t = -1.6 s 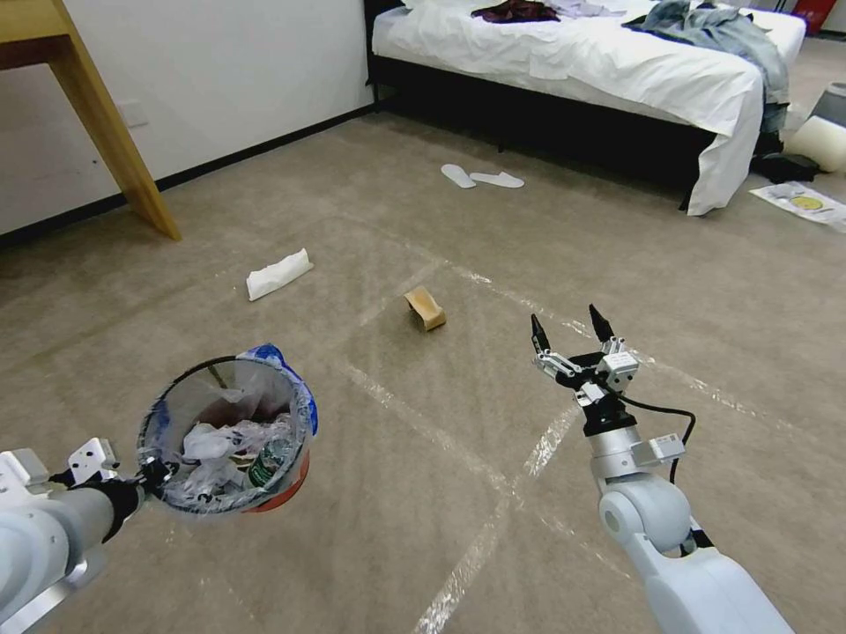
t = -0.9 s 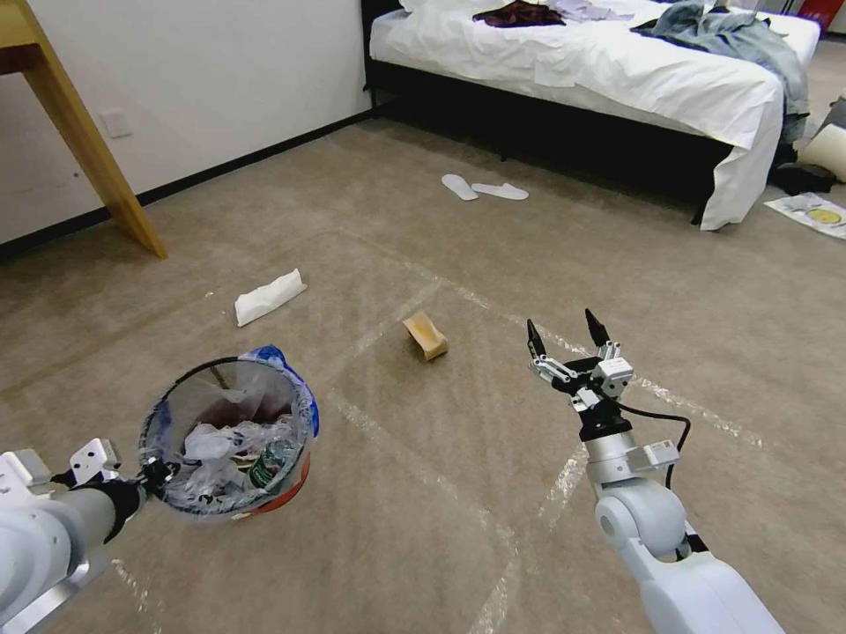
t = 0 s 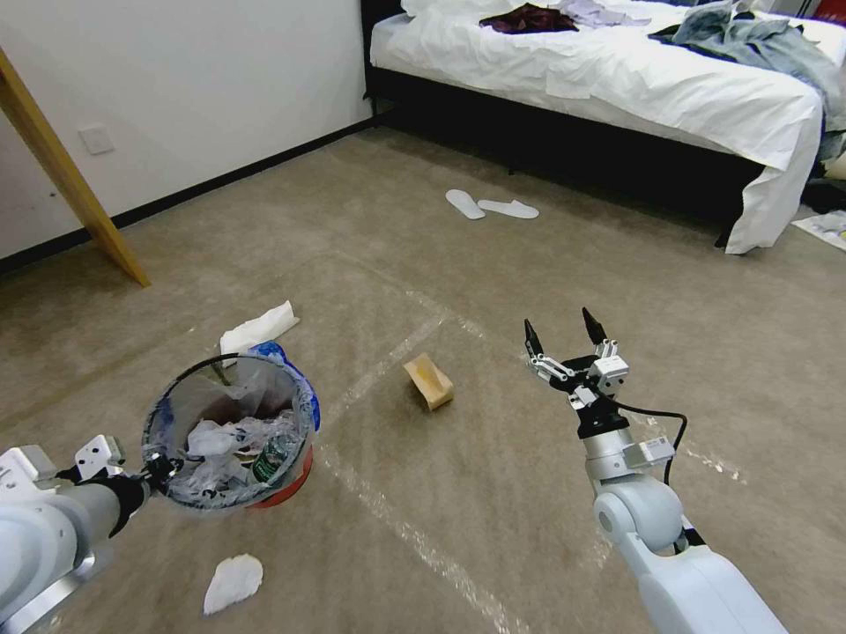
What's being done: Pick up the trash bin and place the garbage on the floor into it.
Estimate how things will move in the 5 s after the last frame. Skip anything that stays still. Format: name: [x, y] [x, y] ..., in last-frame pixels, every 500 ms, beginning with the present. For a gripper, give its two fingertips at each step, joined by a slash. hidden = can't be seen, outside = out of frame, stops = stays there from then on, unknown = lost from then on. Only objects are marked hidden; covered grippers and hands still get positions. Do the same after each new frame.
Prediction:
brown paper bag: [428, 380] [430, 413] [432, 443] [432, 456] stops
robot's right gripper: [586, 313]/[529, 323] [580, 312]/[522, 323] [578, 312]/[521, 324] [575, 308]/[518, 324] [524, 328]/[477, 350] [511, 392]/[469, 415] [472, 444]/[430, 464] [452, 435]/[412, 454] [446, 431]/[407, 453] [451, 437]/[413, 458] [448, 442]/[410, 463]

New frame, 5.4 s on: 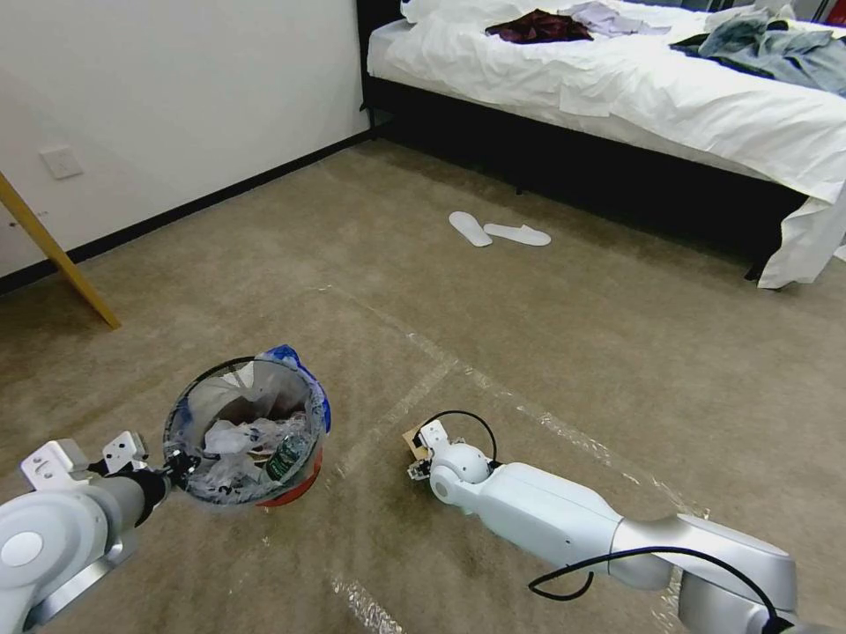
brown paper bag: [432, 456] [434, 453] [434, 426] [440, 341] [446, 184] [386, 154] [295, 226] [245, 291] [226, 338] [222, 379] [218, 395]
robot's right gripper: [452, 442]/[415, 463] [450, 449]/[424, 462] [435, 438]/[427, 440] [445, 326]/[445, 326] [459, 186]/[458, 186] [376, 119]/[376, 119] [289, 229]/[289, 229] [235, 283]/[235, 283] [212, 343]/[212, 343] [218, 372]/[218, 372] [219, 384]/[214, 392]

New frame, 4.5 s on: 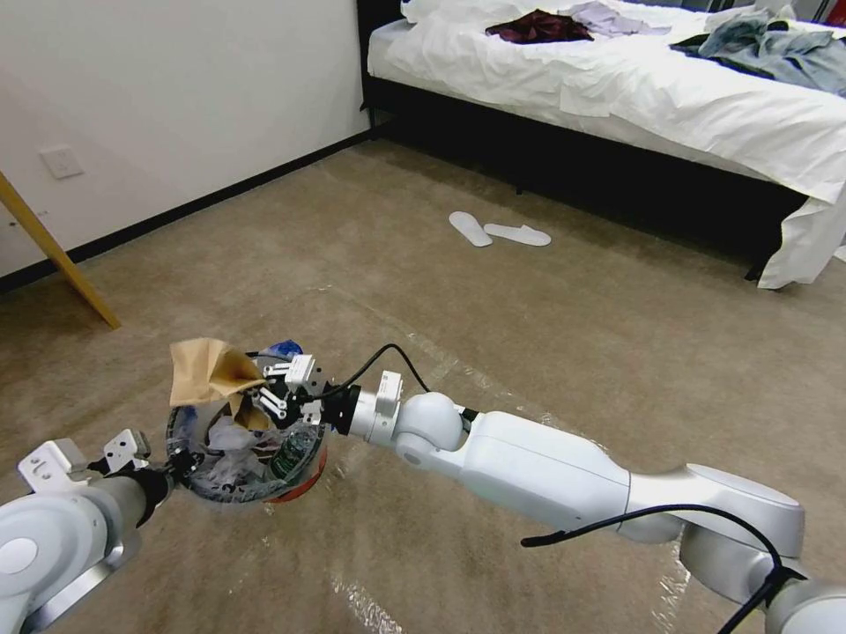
mesh trash bin with liner: [250, 427] [250, 425] [250, 424] [243, 420] [241, 418] [239, 422] [239, 428] [241, 433] [242, 436] [243, 437] [234, 449]
brown paper bag: [222, 379] [218, 395] [214, 411] [230, 434] [240, 425] [239, 427] [238, 432] [240, 437] [242, 440] [244, 442] [235, 452]
robot's left gripper: [202, 457]/[202, 457] [203, 457]/[203, 457] [201, 456]/[201, 456] [196, 453]/[196, 453] [193, 451]/[193, 451] [194, 456]/[195, 456] [187, 459]/[187, 459] [191, 464]/[191, 464] [192, 472]/[192, 471] [192, 472]/[192, 472] [178, 485]/[178, 485]
robot's right gripper: [218, 372]/[218, 372] [219, 384]/[214, 392] [220, 367]/[198, 409] [239, 352]/[206, 418] [247, 341]/[217, 406] [242, 309]/[210, 370] [410, 161]/[353, 176] [565, 234]/[509, 238] [591, 274]/[533, 277] [585, 310]/[528, 312] [588, 326]/[531, 328]

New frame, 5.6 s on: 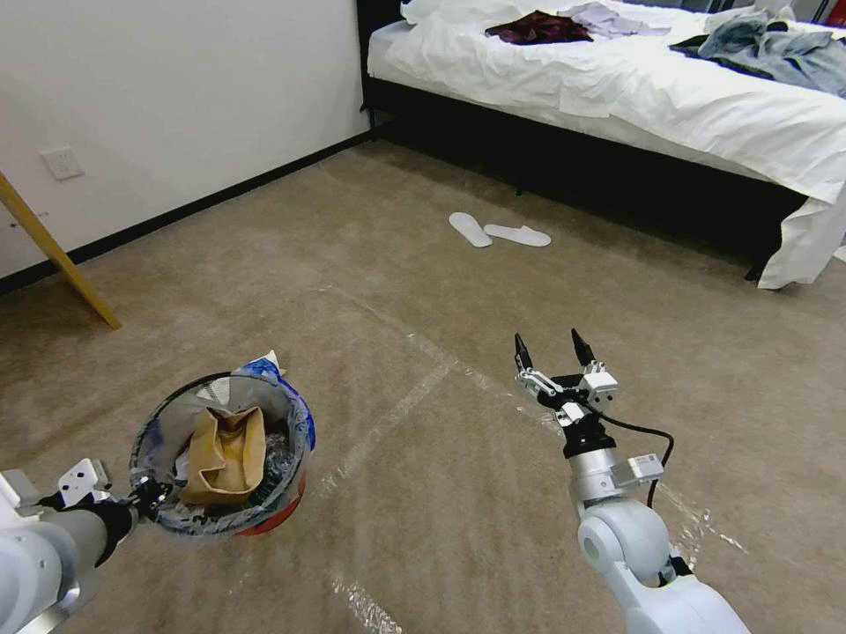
brown paper bag: [225, 456] [225, 453] [226, 450] [227, 446] [228, 444] stops
robot's right gripper: [575, 333]/[519, 337] [570, 337]/[515, 342] [568, 339]/[513, 344] [563, 340]/[508, 345] [563, 340]/[508, 346] [564, 339]/[509, 345] [555, 336]/[501, 343] stops

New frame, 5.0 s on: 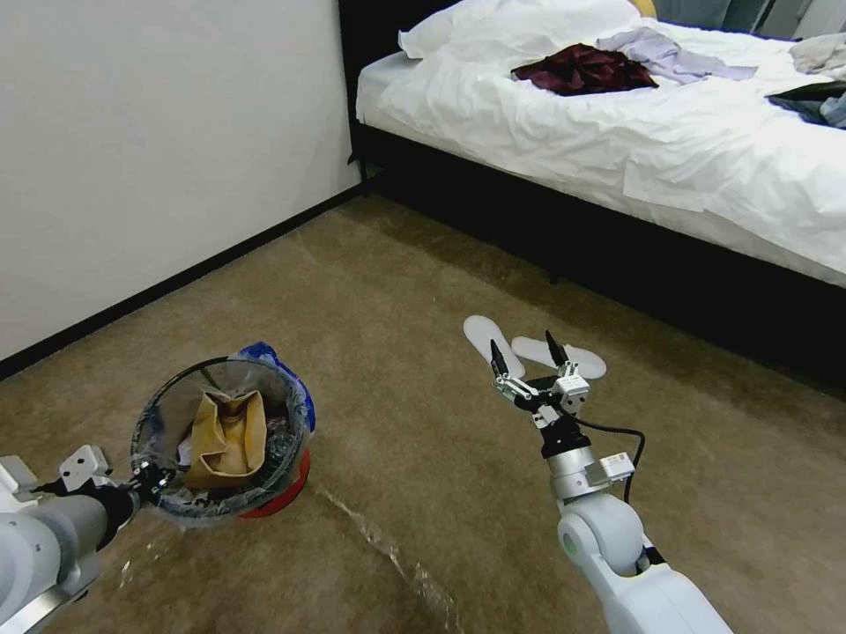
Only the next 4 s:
mesh trash bin with liner: [223, 437] [219, 432] [210, 423] [204, 414] stops
brown paper bag: [226, 439] [220, 434] [213, 426] stops
robot's left gripper: [173, 473]/[173, 473] [163, 471]/[164, 470] [163, 465]/[163, 464] [153, 453]/[153, 453] [152, 451]/[152, 450] [150, 453]/[150, 453] [150, 455]/[150, 454] [155, 456]/[155, 455] [157, 456]/[157, 456]
robot's right gripper: [549, 334]/[495, 343] [546, 337]/[492, 346] [553, 336]/[498, 343] [550, 333]/[495, 340] [549, 327]/[494, 336] [550, 327]/[494, 338] [556, 333]/[500, 343] [565, 337]/[508, 345] [569, 329]/[512, 337]

